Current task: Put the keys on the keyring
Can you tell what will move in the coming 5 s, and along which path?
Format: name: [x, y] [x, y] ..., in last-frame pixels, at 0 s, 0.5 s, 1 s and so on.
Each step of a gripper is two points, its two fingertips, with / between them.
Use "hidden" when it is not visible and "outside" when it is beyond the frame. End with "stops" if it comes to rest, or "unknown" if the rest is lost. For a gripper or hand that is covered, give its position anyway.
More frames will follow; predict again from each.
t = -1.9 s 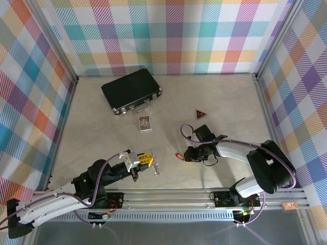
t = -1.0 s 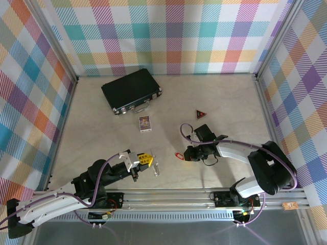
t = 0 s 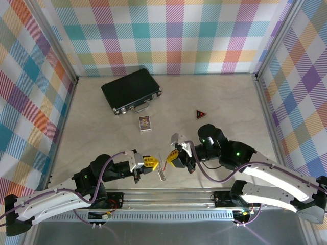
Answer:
key with red tag: [165, 164] [164, 164] [164, 164] [164, 164] [163, 165] [163, 165] [162, 165] [162, 163] [163, 161] [159, 165] [159, 168]
robot's left gripper: [159, 162]/[159, 162] [160, 162]/[160, 163] [160, 162]/[160, 163] [160, 162]/[160, 163] [160, 162]/[160, 163] [160, 162]/[160, 163] [161, 161]/[161, 161] [160, 159]/[160, 159] [160, 154]/[160, 155] [157, 159]/[158, 160] [157, 162]/[157, 162]
robot's right gripper: [168, 160]/[168, 160] [167, 163]/[167, 163] [166, 162]/[166, 162] [166, 162]/[166, 162] [165, 163]/[165, 163] [164, 163]/[164, 163] [163, 164]/[163, 164] [163, 164]/[163, 162] [166, 164]/[167, 160] [173, 161]/[175, 154] [163, 163]/[165, 154]

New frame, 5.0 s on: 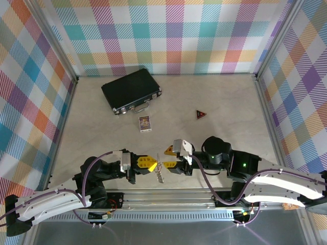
metal keyring holder with rings: [159, 168] [159, 169] [156, 170] [158, 166] [165, 162] [167, 166] [167, 169] [165, 168] [162, 167] stops
key with red tag: [159, 168] [159, 168] [160, 168] [161, 165] [166, 158] [166, 160] [166, 162] [166, 161] [165, 159] [165, 158] [164, 162]
key with yellow tag: [153, 167] [153, 167] [153, 166] [154, 165] [157, 162] [159, 166] [161, 165] [159, 165] [156, 165] stops
robot's left gripper: [157, 162]/[157, 162] [157, 162]/[157, 162] [157, 161]/[157, 162] [158, 162]/[158, 162] [157, 153]/[159, 160] [160, 157]/[162, 163] [165, 160]/[165, 160] [160, 159]/[160, 159] stops
robot's right gripper: [163, 163]/[165, 154] [161, 165]/[162, 157] [159, 163]/[159, 160] [161, 162]/[161, 162] [167, 155]/[167, 155] [167, 159]/[167, 159] [167, 160]/[167, 160] [165, 161]/[165, 156] [164, 162]/[164, 154] [161, 161]/[161, 157] [160, 160]/[160, 160]

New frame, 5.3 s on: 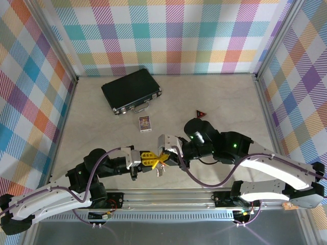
key with red tag: [163, 164] [164, 163] [165, 163] [165, 162] [165, 162] [165, 161] [166, 160] [168, 160] [167, 160] [167, 157] [165, 159]
key with yellow tag: [155, 164] [158, 162] [158, 162] [159, 161] [159, 161] [159, 161] [160, 161] [162, 161] [160, 161] [158, 160] [157, 161]
robot's left gripper: [159, 158]/[159, 161] [160, 156]/[161, 159] [161, 158]/[161, 158] [162, 156]/[162, 156] [163, 157]/[163, 158] [162, 155]/[163, 157] [161, 152]/[162, 157] [165, 154]/[165, 157] [164, 156]/[164, 156] [161, 156]/[161, 156] [161, 156]/[161, 156]
robot's right gripper: [160, 159]/[160, 159] [163, 158]/[163, 158] [163, 158]/[163, 158] [166, 157]/[166, 151] [165, 160]/[165, 156] [165, 157]/[165, 157] [165, 157]/[165, 157] [167, 158]/[167, 158] [166, 157]/[166, 157] [168, 161]/[168, 155] [166, 158]/[166, 158]

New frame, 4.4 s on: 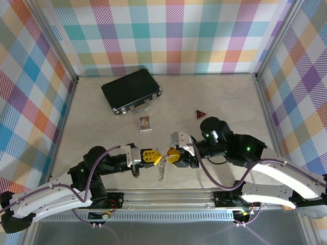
key with red tag: [167, 157] [165, 159] [163, 160] [161, 161] [161, 163] [162, 163] [164, 164] [166, 163] stops
robot's right gripper: [168, 160]/[168, 155] [166, 158]/[166, 157] [164, 158]/[164, 158] [170, 161]/[169, 151] [163, 160]/[163, 152] [161, 158]/[160, 156] [162, 156]/[162, 156] [166, 158]/[166, 158] [165, 158]/[165, 158] [165, 158]/[165, 158] [163, 158]/[163, 155]

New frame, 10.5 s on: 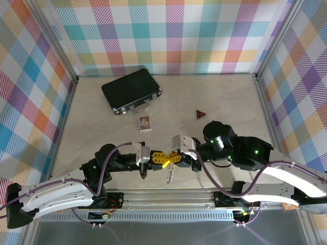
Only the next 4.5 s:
metal keyring holder with rings: [170, 167] [167, 165] [164, 163] [161, 163] [160, 163] [159, 164] [158, 164] stops
key with red tag: [171, 163] [168, 163] [165, 163] [162, 163] [161, 163] [159, 163] stops
key with yellow tag: [166, 164] [163, 162] [160, 162] [158, 161] [155, 162] stops
robot's left gripper: [170, 159]/[170, 159] [168, 158]/[168, 159] [163, 157]/[164, 158] [162, 157]/[162, 157] [159, 156]/[159, 157] stops
robot's right gripper: [170, 160]/[170, 158] [169, 163]/[169, 156] [172, 165]/[172, 158] [169, 167]/[170, 156] [169, 165]/[170, 151] [168, 167]/[169, 155] [165, 168]/[165, 158] [161, 167]/[160, 158] [158, 165]/[158, 158] [157, 165]/[157, 157]

